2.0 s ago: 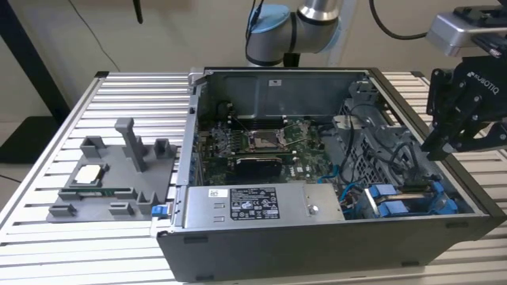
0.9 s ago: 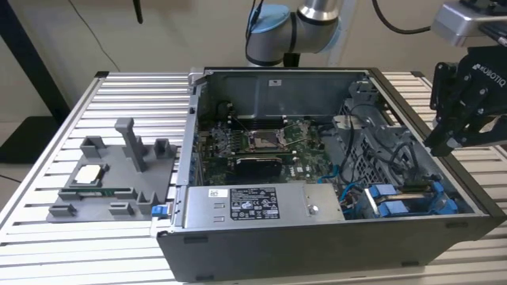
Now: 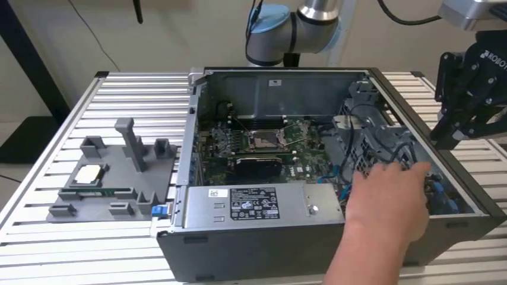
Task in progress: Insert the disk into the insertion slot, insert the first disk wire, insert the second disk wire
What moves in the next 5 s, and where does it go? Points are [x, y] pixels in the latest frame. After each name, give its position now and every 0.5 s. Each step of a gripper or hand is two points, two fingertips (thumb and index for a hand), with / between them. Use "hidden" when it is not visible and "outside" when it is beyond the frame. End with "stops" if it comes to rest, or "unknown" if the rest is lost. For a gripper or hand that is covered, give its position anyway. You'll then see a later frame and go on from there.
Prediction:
hard disk in blue caddy: [401, 201] [401, 200] [402, 199] [403, 197] [408, 190] [413, 188] [417, 187] [417, 187] [436, 150] [452, 137] [454, 111]
human hand: [424, 201]/[427, 168] [424, 193]/[424, 155] [423, 185]/[421, 142] [424, 177]/[419, 129] [431, 168]/[424, 118] [422, 181]/[403, 140] [414, 191]/[388, 159] [412, 186]/[390, 157] [424, 141]/[399, 118] [442, 128]/[421, 102] [464, 91]/[442, 64]
gripper: [437, 138]/[443, 146] [442, 121]/[449, 129] [448, 100]/[457, 108] [448, 99]/[457, 107] [452, 103]/[453, 103] [452, 103]/[453, 103] [452, 103]/[453, 103] [452, 103]/[453, 103] [450, 100]/[455, 106] [443, 93]/[464, 112] [443, 93]/[464, 112]

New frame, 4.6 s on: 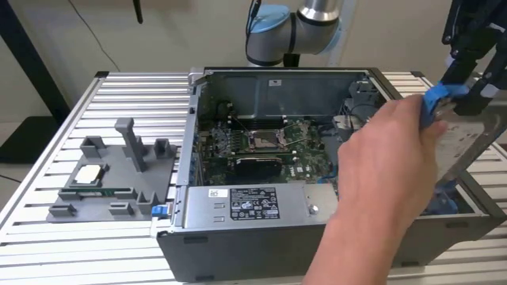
hard disk in blue caddy: [455, 135] [454, 106] [453, 99] [454, 100] [454, 100] [454, 100] [454, 100] [454, 100] [454, 100] [452, 104] [449, 109]
human hand: [446, 125]/[425, 99] [468, 82]/[446, 55] [473, 72]/[450, 46] [471, 73]/[448, 44] [405, 152]/[399, 116] outside outside outside outside outside outside
gripper: [443, 93]/[464, 112] [443, 93]/[464, 112] [446, 96]/[460, 110] [446, 97]/[460, 109] [446, 97]/[460, 109] [446, 97]/[460, 109] [446, 97]/[460, 110] [446, 97]/[460, 110] [446, 97]/[460, 110] [443, 100]/[457, 113] [440, 107]/[453, 120]

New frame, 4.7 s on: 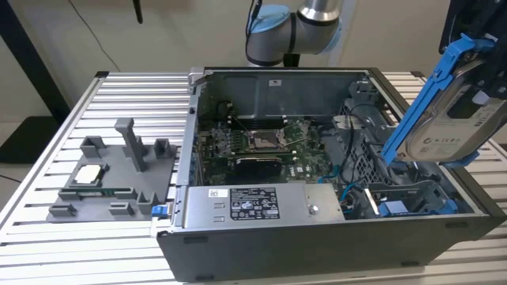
hard disk in blue caddy: [451, 105] [449, 111] [447, 117] [445, 120] [444, 123] [442, 128] [439, 134] [436, 140] [433, 144] stops
gripper: [442, 103]/[455, 116] [439, 109]/[452, 122] [437, 114]/[449, 128] [435, 119]/[448, 132] [435, 120]/[447, 133] [434, 122]/[446, 136] [431, 128]/[443, 142] [429, 133]/[440, 147] [426, 137]/[437, 151] stops

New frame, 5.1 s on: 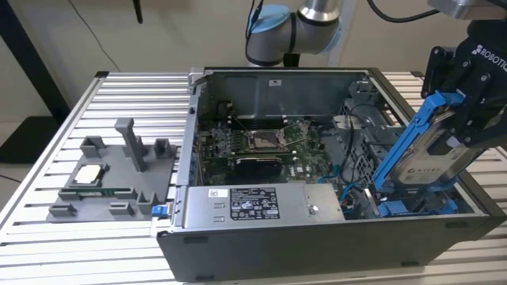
hard disk in blue caddy: [431, 146] [430, 147] [429, 150] [428, 153] [426, 157] [424, 160] [422, 163] [420, 167] [419, 170] [416, 177] [416, 178]
gripper: [424, 139]/[435, 152] [424, 139]/[435, 152] [423, 142]/[433, 155] [422, 146]/[432, 159] [421, 149]/[431, 162] [419, 151]/[429, 165] [417, 155]/[426, 168] [413, 160]/[423, 173] [410, 164]/[419, 177] [410, 163]/[420, 178] [411, 159]/[423, 177]

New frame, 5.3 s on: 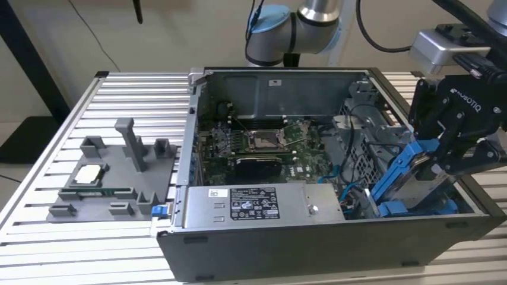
hard disk in blue caddy: [416, 178] [416, 179] [416, 179] [416, 178] [415, 177] [411, 182] [406, 192] [401, 201] stops
gripper: [410, 159]/[423, 177] [409, 156]/[425, 180] [408, 153]/[428, 182] [410, 160]/[422, 177] [411, 161]/[420, 174] [410, 159]/[419, 173] [409, 156]/[420, 174] [410, 153]/[422, 171] [415, 146]/[427, 164] stops

